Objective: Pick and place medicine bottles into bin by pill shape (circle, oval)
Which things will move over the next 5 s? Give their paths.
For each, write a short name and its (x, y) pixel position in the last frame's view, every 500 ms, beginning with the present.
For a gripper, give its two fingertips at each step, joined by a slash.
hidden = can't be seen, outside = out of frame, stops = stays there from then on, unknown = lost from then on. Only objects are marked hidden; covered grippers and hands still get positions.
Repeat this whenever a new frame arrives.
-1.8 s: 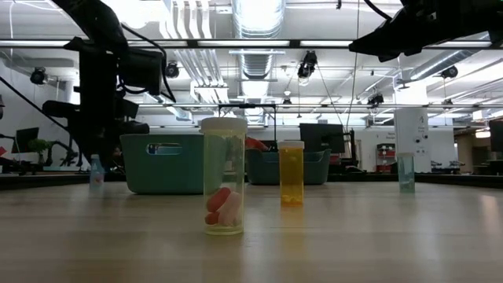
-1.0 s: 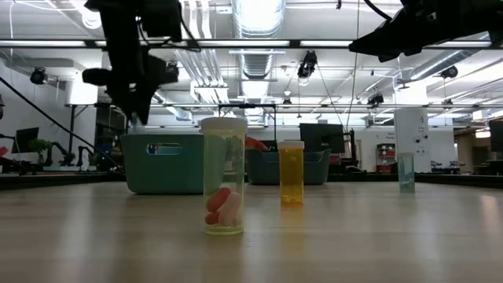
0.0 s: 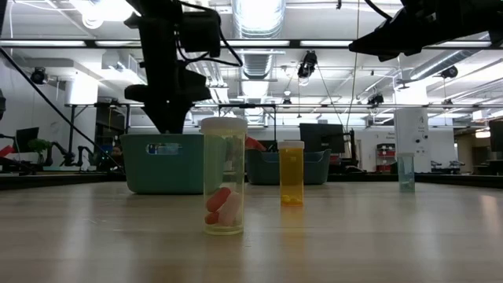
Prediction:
light blue pill bottle: (167, 147) (172, 155) (171, 160) (171, 165) hidden hidden hidden hidden hidden hidden hidden
robot's left gripper: (171, 138)/(176, 139) (179, 143)/(185, 144) (179, 148)/(185, 149) (178, 157)/(184, 158) (177, 159)/(187, 161) (174, 156)/(183, 158) (171, 149)/(181, 151) (178, 116)/(188, 115) (209, 68)/(214, 63) (208, 38)/(209, 30) (206, 32)/(206, 23)
robot's right gripper: (352, 44)/(350, 46) (352, 44)/(350, 46) (352, 44)/(350, 46) (352, 44)/(350, 46) (352, 45)/(350, 47) (352, 45)/(350, 47) (352, 45)/(350, 47) (352, 44)/(350, 46) (352, 45)/(349, 49) (346, 53)/(342, 58) (320, 36)/(315, 42)

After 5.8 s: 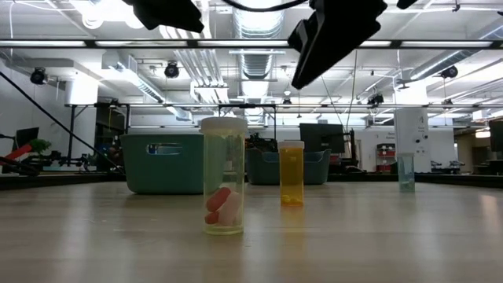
orange pill bottle: (292, 173) (292, 173) (292, 173) (290, 162) (287, 135) (284, 108) (281, 95) (278, 105) (275, 115) (272, 126) (269, 139)
robot's left gripper: (200, 27)/(197, 18) (199, 32)/(197, 25) (200, 32)/(197, 26) (200, 33)/(198, 26) (198, 35)/(195, 30) (196, 29)/(193, 25) (186, 32)/(183, 29) (188, 41)/(189, 41) (188, 55)/(191, 56) (188, 58)/(191, 60) (188, 60)/(190, 63)
robot's right gripper: (305, 81)/(300, 85) (304, 98)/(294, 104) (302, 152)/(288, 150) (294, 152)/(285, 150) (292, 151)/(287, 150) (291, 104)/(287, 107) (283, 69)/(283, 74) (278, 83)/(280, 85) (277, 102)/(280, 102) (267, 121)/(269, 121) (261, 140)/(263, 139)

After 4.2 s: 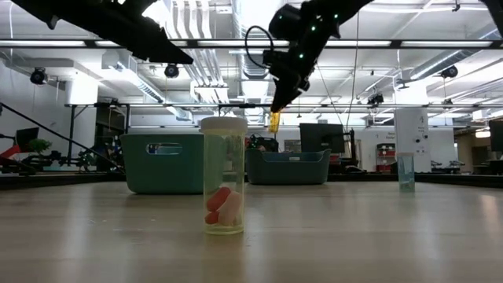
orange pill bottle: (274, 119) (271, 131) (267, 144) (264, 156) (265, 160) (265, 163) (265, 164) hidden hidden hidden hidden
robot's left gripper: (188, 57)/(191, 59) (188, 58)/(191, 60) (186, 64)/(189, 67) (186, 64)/(189, 67) (186, 64)/(189, 67) (186, 64)/(189, 67) (186, 65)/(189, 67) (186, 63)/(189, 66) (189, 55)/(192, 56) (192, 40)/(195, 34) outside
robot's right gripper: (272, 112)/(275, 112) (261, 128)/(264, 127) (262, 147)/(264, 146) (260, 149)/(263, 148) (260, 156)/(262, 154) (259, 156)/(262, 154) (259, 156)/(262, 155) (263, 132)/(267, 131) (271, 97)/(273, 98) (301, 73)/(300, 74) (313, 35)/(312, 36)

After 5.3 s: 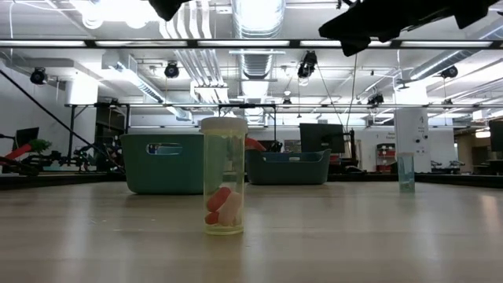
pale yellow bottle of oval pills: (224, 176) (224, 176) (224, 176) (224, 176) (224, 176) (224, 176) (224, 176) (224, 176) (224, 176) (220, 102) (210, 70)
robot's left gripper: outside outside outside (232, 19)/outside (227, 48)/(226, 33) (219, 81)/(211, 51) (220, 114)/(209, 101) (227, 142)/(217, 136) (225, 141)/(221, 139) (218, 88)/(215, 81) (216, 37)/(215, 31)
robot's right gripper: (324, 26)/(322, 28) (351, 13)/(350, 14) (378, 1)/(378, 1) outside outside outside outside outside outside outside outside

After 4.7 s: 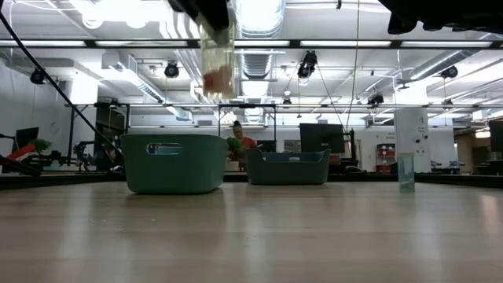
pale yellow bottle of oval pills: (218, 53) (204, 81) (191, 109) (177, 139) (170, 156) hidden hidden hidden hidden hidden hidden
robot's left gripper: (220, 45)/(218, 34) (216, 40)/(215, 36) (193, 92)/(194, 91) (177, 131)/(178, 132) (175, 144)/(177, 146) (169, 154)/(171, 156) (172, 153)/(174, 155) (172, 153)/(176, 155) (171, 143)/(174, 145) (183, 107)/(185, 106) (217, 22)/(214, 14)
robot's right gripper: outside outside (374, 1)/(374, 1) (374, 2)/(374, 2) (374, 3)/(374, 3) (372, 7)/(372, 7) (372, 7)/(372, 7) (372, 7)/(372, 7) (372, 7)/(372, 7) (369, 11)/(369, 11) (364, 12)/(364, 12)

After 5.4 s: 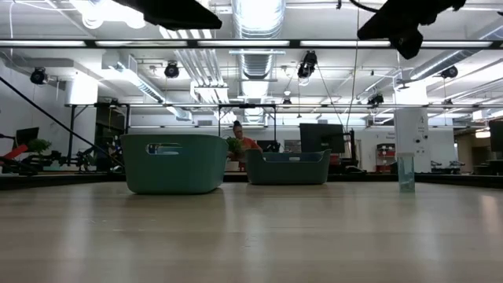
pale green pill bottle: (406, 172) (406, 172) (406, 172) (406, 172) (406, 172) (406, 172) (405, 171) (387, 157) (341, 131) (305, 127) (301, 145)
robot's left gripper: (218, 23)/(215, 20) (208, 5)/(207, 4) (197, 17)/(196, 21) (183, 24)/(184, 27) (178, 21)/(179, 24) stops
robot's right gripper: (359, 35)/(359, 35) (399, 63)/(399, 63) (401, 85)/(401, 85) (393, 108)/(400, 110) (400, 140)/(417, 141) (390, 153)/(408, 155) (393, 163)/(406, 163) (385, 155)/(394, 156) (334, 120)/(341, 123) (299, 117)/(305, 119) (298, 139)/(303, 140)

